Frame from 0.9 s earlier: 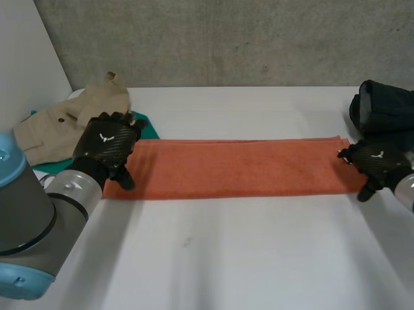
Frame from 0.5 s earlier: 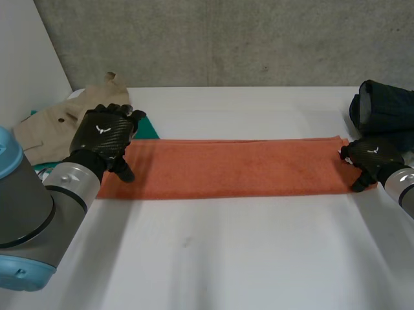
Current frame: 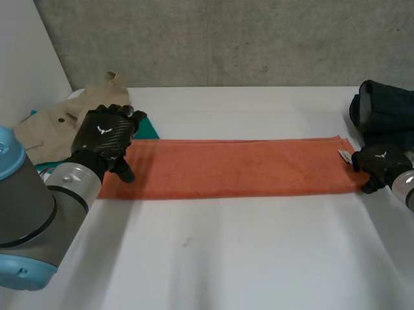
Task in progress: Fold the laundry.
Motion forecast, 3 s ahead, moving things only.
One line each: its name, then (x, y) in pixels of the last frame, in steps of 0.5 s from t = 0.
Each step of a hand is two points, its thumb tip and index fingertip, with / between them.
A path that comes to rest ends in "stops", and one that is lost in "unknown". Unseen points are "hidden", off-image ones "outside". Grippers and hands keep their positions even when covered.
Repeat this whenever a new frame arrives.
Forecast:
orange towel: (236, 169) (241, 169) (235, 177) (232, 181) (229, 182) (222, 183) (214, 185)
left robot hand: (131, 180)/(144, 115) (130, 179)/(144, 114) (120, 165)/(131, 98) (142, 158)/(154, 92) (185, 165)/(200, 104) (191, 180)/(202, 122) (197, 194)/(204, 141)
right robot hand: (365, 190)/(356, 169) (391, 185)/(384, 170) (259, 192)/(250, 177) (221, 196)/(209, 164) (278, 196)/(263, 140) (261, 195)/(247, 144) (244, 195)/(231, 148)

